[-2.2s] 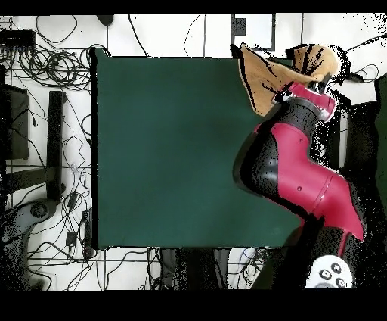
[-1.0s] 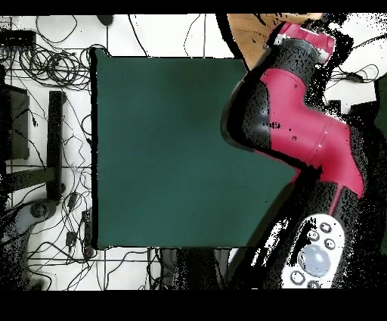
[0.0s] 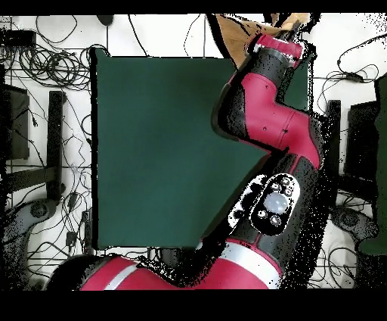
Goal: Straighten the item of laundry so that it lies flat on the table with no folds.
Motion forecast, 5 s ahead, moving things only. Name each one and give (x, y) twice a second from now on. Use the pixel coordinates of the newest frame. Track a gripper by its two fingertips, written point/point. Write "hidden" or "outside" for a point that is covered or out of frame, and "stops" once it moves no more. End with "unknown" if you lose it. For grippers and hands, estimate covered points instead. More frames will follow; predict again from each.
tan towel: (260, 40) (260, 48) (254, 64) (248, 85) (246, 97) (249, 106) (246, 112) (240, 119) (232, 129) (230, 138) (231, 140)
gripper: (297, 18)/(297, 18) (293, 26)/(293, 26) (282, 52)/(282, 52) (268, 85)/(268, 85) (262, 104)/(262, 104) (268, 118)/(268, 118) (264, 125)/(264, 125) (246, 140)/(246, 140) (231, 163)/(231, 163) (230, 167)/(230, 167) (233, 167)/(233, 167)

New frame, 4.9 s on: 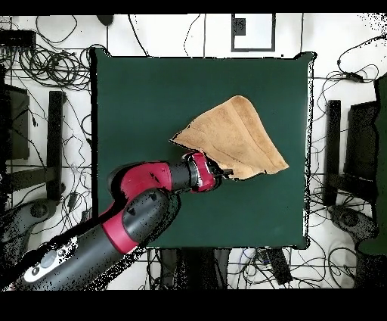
tan towel: (230, 139) (231, 141) (230, 141) (229, 142) (226, 144) (225, 145) (226, 142) (224, 143) (224, 143) (221, 146) (221, 146)
gripper: (232, 168)/(232, 168) (236, 167)/(236, 167) (236, 167)/(236, 167) (236, 167)/(236, 167) (223, 173)/(223, 173) (217, 172)/(217, 172) (227, 164)/(227, 164) (223, 159)/(227, 167) (215, 155)/(222, 165) (204, 154)/(212, 165) (201, 162)/(201, 162)

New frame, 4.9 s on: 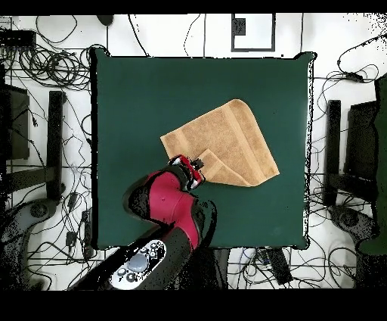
gripper: (203, 159)/(205, 162) (199, 163)/(199, 163) (207, 159)/(207, 159) (236, 145)/(236, 145) (253, 127)/(253, 127) (234, 113)/(234, 113) (223, 111)/(223, 111) (221, 109)/(221, 109) (224, 110)/(224, 110) (228, 117)/(228, 117) (232, 121)/(232, 121)

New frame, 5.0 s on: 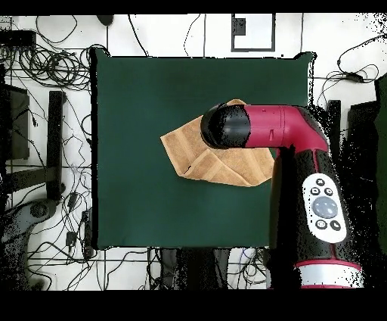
gripper: (234, 119)/(234, 119) (232, 114)/(232, 114) (209, 113)/(209, 113) (187, 123)/(187, 123) (187, 133)/(187, 133) (204, 140)/(204, 140) (216, 140)/(216, 140) (213, 137)/(213, 137) (211, 130)/(211, 130) (213, 123)/(213, 123) (212, 118)/(212, 118)

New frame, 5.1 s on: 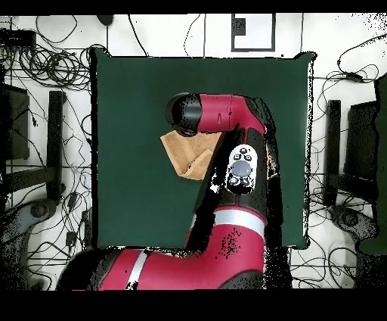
gripper: (212, 118)/(212, 118) (210, 121)/(210, 121) (207, 115)/(207, 115) (209, 103)/(209, 103) (214, 98)/(214, 98) (215, 109)/(215, 109) (214, 121)/(214, 121) (214, 123)/(214, 123) (218, 117)/(218, 117) (216, 120)/(216, 121) (209, 118)/(217, 128)

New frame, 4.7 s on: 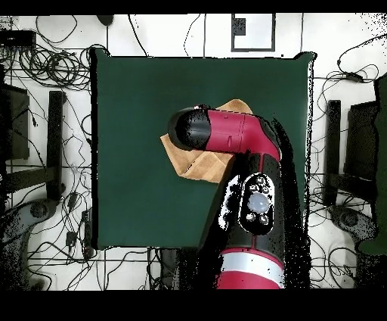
gripper: (211, 116)/(218, 125) (207, 120)/(215, 130) (205, 120)/(213, 131) (201, 120)/(209, 130) (209, 111)/(217, 120) (219, 108)/(227, 118) (214, 118)/(222, 128) (207, 121)/(216, 131) (208, 120)/(217, 130) (210, 132)/(218, 143) (206, 141)/(214, 152)

